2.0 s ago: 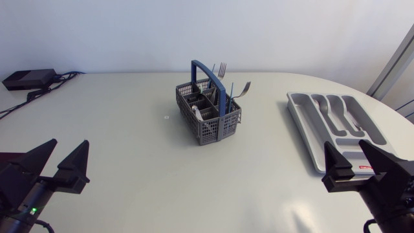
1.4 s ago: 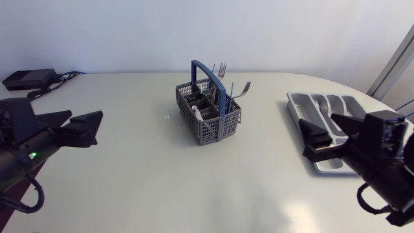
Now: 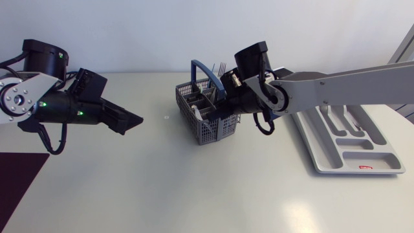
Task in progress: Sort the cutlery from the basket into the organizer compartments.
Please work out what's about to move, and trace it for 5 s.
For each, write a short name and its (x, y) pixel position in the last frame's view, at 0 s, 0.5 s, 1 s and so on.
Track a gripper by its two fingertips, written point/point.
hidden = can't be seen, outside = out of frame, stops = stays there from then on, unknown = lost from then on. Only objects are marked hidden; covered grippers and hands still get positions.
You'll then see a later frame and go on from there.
grey cutlery basket with blue handle: (208, 108) (218, 125) (225, 131) (225, 131) (221, 131) (203, 131) (196, 132) stops
small metal spoon: (199, 119) (213, 138) (217, 144) (218, 145) (220, 145) (215, 143) stops
green plastic spoon: (200, 99) (211, 116) (215, 122) (215, 122) (211, 124) (194, 130) (188, 132) (188, 133) (188, 133) hidden hidden
robot's left gripper: (126, 115)/(144, 126) (128, 115)/(146, 126) (154, 112)/(162, 117) (185, 109)/(185, 109) (189, 123)/(189, 123) (168, 139)/(168, 139) (156, 146)/(156, 146) (142, 129)/(145, 135) (174, 139)/(179, 149) (194, 133)/(200, 143) (187, 127)/(193, 136)
robot's right gripper: (217, 108)/(224, 105) (241, 133)/(245, 131) (264, 146)/(274, 138) (264, 150)/(265, 149) (258, 138)/(259, 137) (244, 125)/(244, 125) (240, 123)/(246, 120) (252, 132)/(267, 122) (243, 138)/(259, 125) (243, 139)/(260, 125) (240, 143)/(258, 129)

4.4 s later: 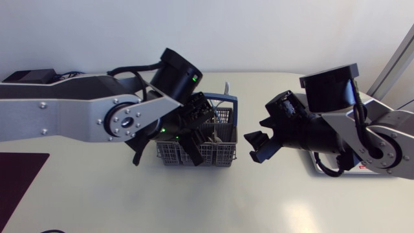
small metal spoon: (213, 143) (213, 143) (214, 143) (214, 142) (215, 141) (215, 138) (206, 127) (192, 113) (203, 102) (221, 100) (225, 102)
robot's left gripper: (194, 130)/(199, 140) (187, 127)/(193, 137) (190, 128)/(195, 137) (189, 127)/(193, 133) (193, 128)/(195, 131) (195, 126)/(195, 126) (188, 124)/(188, 124) (168, 93)/(168, 93) (188, 85)/(188, 85) (211, 88)/(211, 88) (211, 90)/(211, 90)
robot's right gripper: (244, 138)/(261, 125) (240, 143)/(258, 128) (238, 147)/(256, 132) (237, 147)/(255, 132) (236, 148)/(255, 132) (237, 148)/(256, 132) (236, 149)/(256, 131) (233, 144)/(253, 123) (220, 119)/(245, 93) (216, 111)/(232, 95) (218, 100)/(222, 96)

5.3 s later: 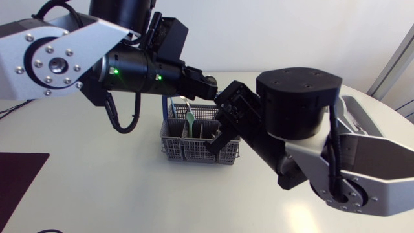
small metal spoon: (224, 104) (234, 118) (283, 137) (315, 151) (344, 154) (367, 158) (364, 166) (364, 166) (364, 166) hidden hidden
green plastic spoon: (191, 130) (191, 130) (191, 130) (191, 130) (191, 130) (191, 130) (191, 130) (191, 130) (191, 130) (191, 130) (185, 120)
robot's left gripper: (209, 91)/(210, 91) (180, 49)/(197, 52) (170, 97)/(183, 110) (184, 111)/(190, 130) (185, 121)/(188, 140) (186, 122)/(188, 141) (189, 116)/(190, 133) (189, 114)/(189, 127) (192, 114)/(191, 126) (189, 120)/(188, 127) (182, 128)/(182, 128)
robot's right gripper: (219, 99)/(220, 97) (226, 114)/(226, 114) (274, 139)/(275, 138) (311, 156)/(311, 156) (352, 155)/(352, 155) (363, 160)/(363, 159) (363, 160)/(365, 143) (341, 171)/(344, 148) (322, 173)/(325, 147) (296, 174)/(300, 148) (278, 177)/(283, 147)

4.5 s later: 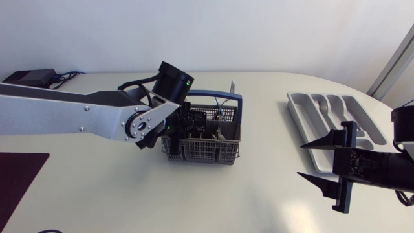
green plastic spoon: (191, 130) (185, 120) (186, 114) (213, 120) (236, 130) (241, 132) (266, 134) (314, 146) (352, 153) (367, 157) (367, 161)
robot's left gripper: (189, 120)/(188, 127) (182, 128)/(182, 128) (174, 104)/(174, 105) (196, 117)/(196, 117) (219, 125)/(219, 125) (224, 125)/(224, 125) (208, 84)/(225, 90) (202, 96)/(214, 114) (199, 109)/(209, 131) (201, 116)/(210, 138) (199, 118)/(207, 142)
robot's right gripper: (296, 174)/(300, 148) (278, 177)/(283, 147) (261, 177)/(269, 145) (238, 153)/(253, 123) (230, 138)/(239, 123) (231, 128)/(232, 126) (247, 134)/(248, 132) (303, 147)/(304, 146) (343, 152)/(343, 150) (357, 162)/(357, 160) (361, 158)/(362, 149)

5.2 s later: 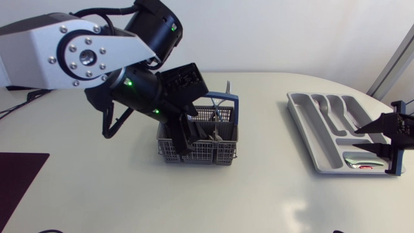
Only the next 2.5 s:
robot's left gripper: (196, 120)/(204, 144) (191, 132)/(197, 157) (191, 140)/(198, 165) stops
robot's right gripper: (351, 147)/(353, 134) (272, 146)/(276, 130) (233, 142)/(241, 133) (221, 141)/(229, 135) (219, 140)/(226, 135) (218, 140)/(222, 136)

